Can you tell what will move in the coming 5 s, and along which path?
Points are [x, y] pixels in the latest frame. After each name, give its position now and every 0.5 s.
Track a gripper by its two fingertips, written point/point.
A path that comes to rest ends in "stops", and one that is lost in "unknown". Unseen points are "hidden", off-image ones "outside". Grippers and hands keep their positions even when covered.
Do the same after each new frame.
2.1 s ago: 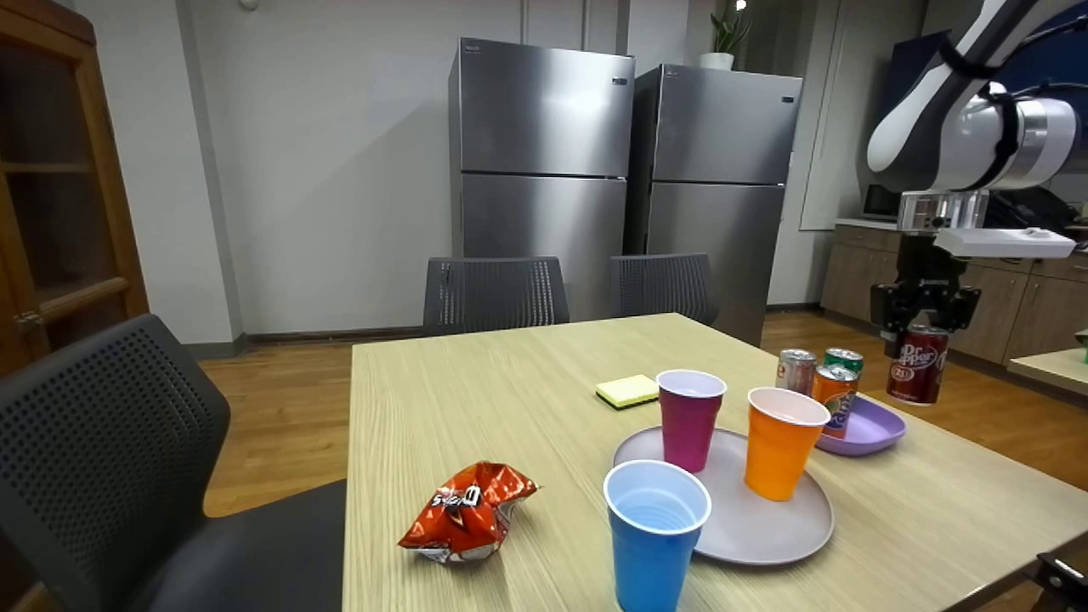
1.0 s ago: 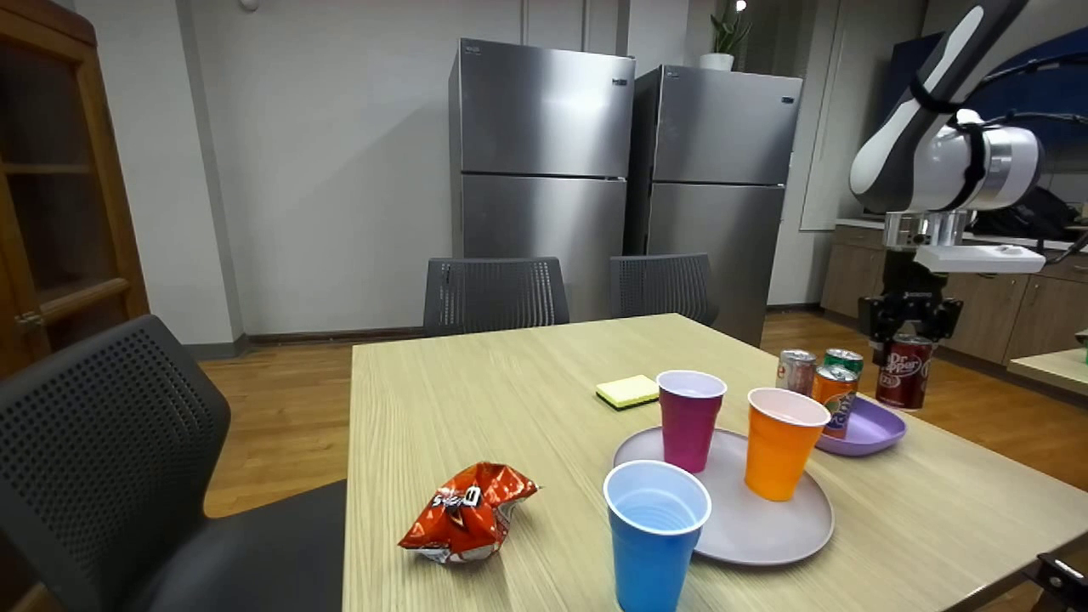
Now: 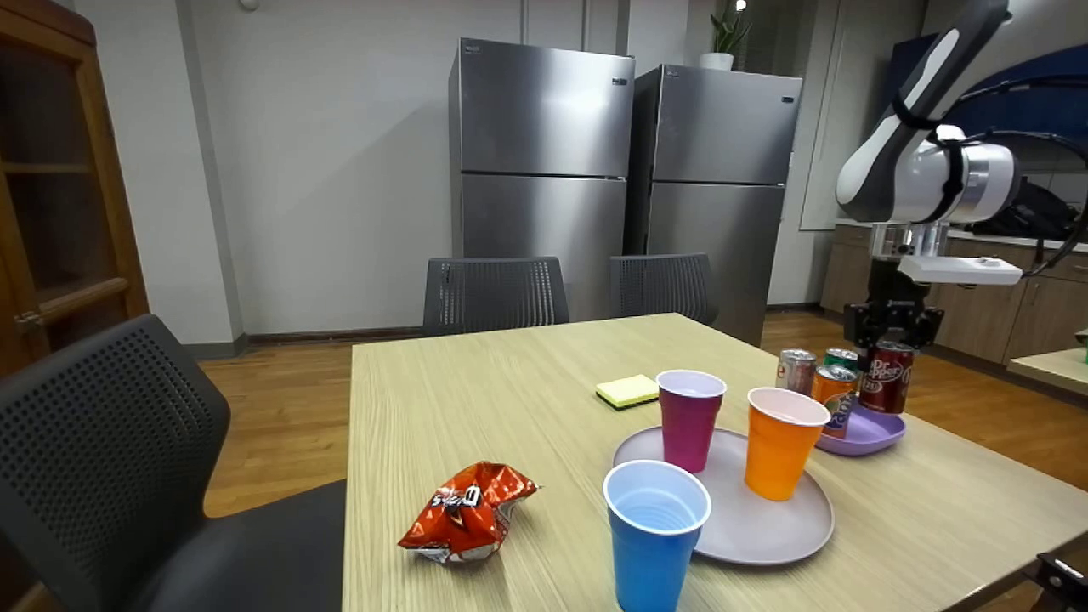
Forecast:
dark red Dr Pepper can: [886, 377] [881, 383] [876, 389] [871, 394] stops
gripper: [901, 372]/[868, 372] [893, 379]/[861, 380] [887, 385]/[855, 385] [883, 385]/[852, 386] [879, 390]/[848, 391] [879, 391]/[848, 392] [887, 383]/[841, 385] [888, 372]/[841, 373] [891, 344]/[844, 345] [875, 313]/[829, 315] [829, 289]/[787, 292]

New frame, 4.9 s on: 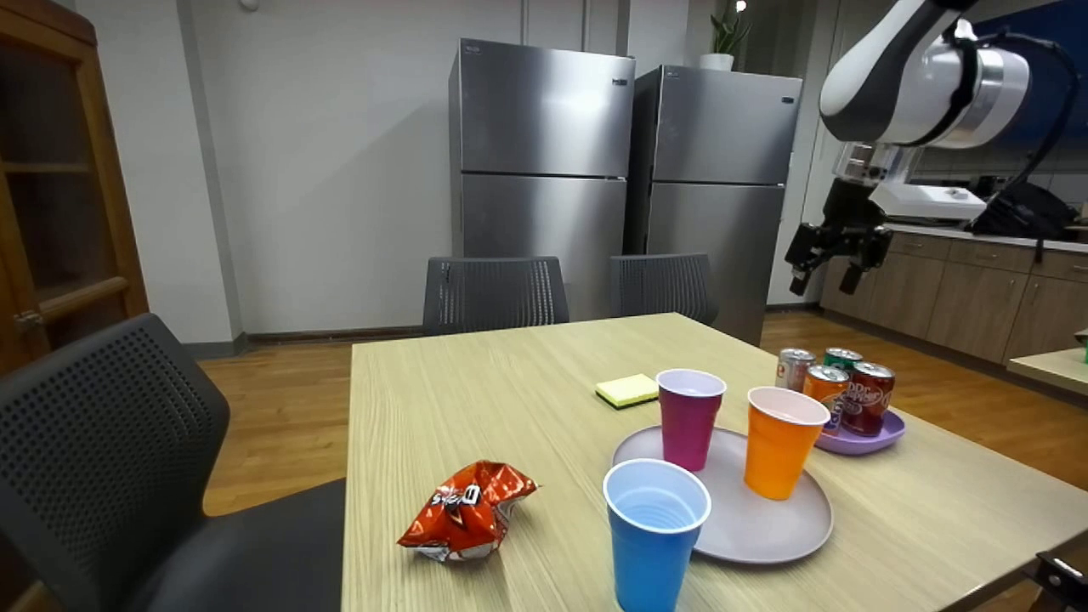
gripper: [845, 293]/[801, 296] [777, 284]/[739, 290] [698, 291]/[664, 301] [628, 321]/[601, 346] [597, 388]/[584, 440] [645, 473]/[657, 557] [674, 502]/[697, 596] [660, 499]/[676, 591] [652, 504]/[661, 591] [644, 516]/[650, 603] [643, 546]/[646, 602]

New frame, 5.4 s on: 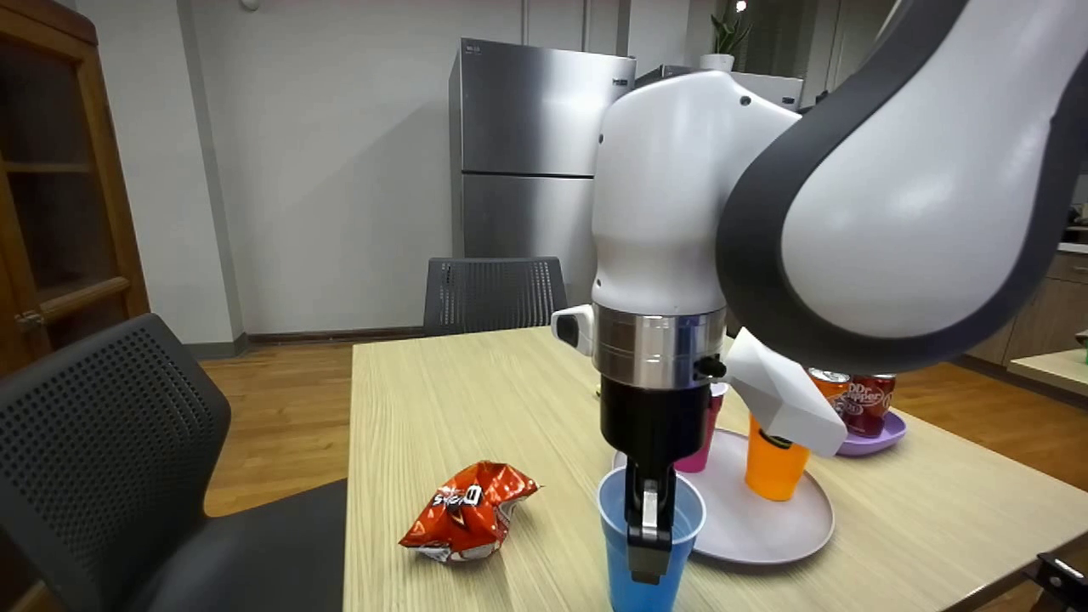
blue plastic cup: [649, 544] [647, 542] [639, 530] [643, 494] [656, 470] [672, 456] [691, 447] [698, 445] [694, 453] [689, 458] [686, 462]
gripper: [644, 566]/[645, 580] [641, 564]/[642, 569] [635, 539]/[635, 544] [636, 500]/[636, 504] [649, 473]/[649, 476] [662, 459]/[661, 463] [680, 448]/[679, 451] [687, 446]/[685, 449] [682, 452]/[680, 454] [674, 460]/[673, 462] [679, 448]/[665, 473]

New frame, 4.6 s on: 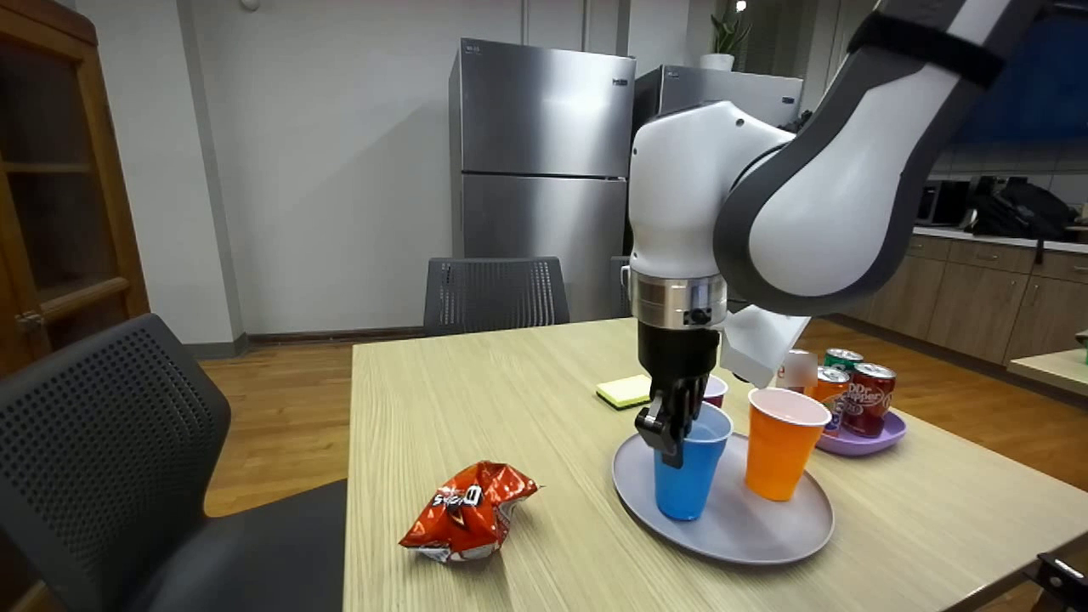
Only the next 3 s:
gripper: [673, 460]/[671, 464] [681, 444]/[663, 475] [684, 425]/[656, 472] [686, 405]/[657, 450] [710, 377]/[678, 417] [736, 347]/[701, 379] [754, 333]/[715, 360]

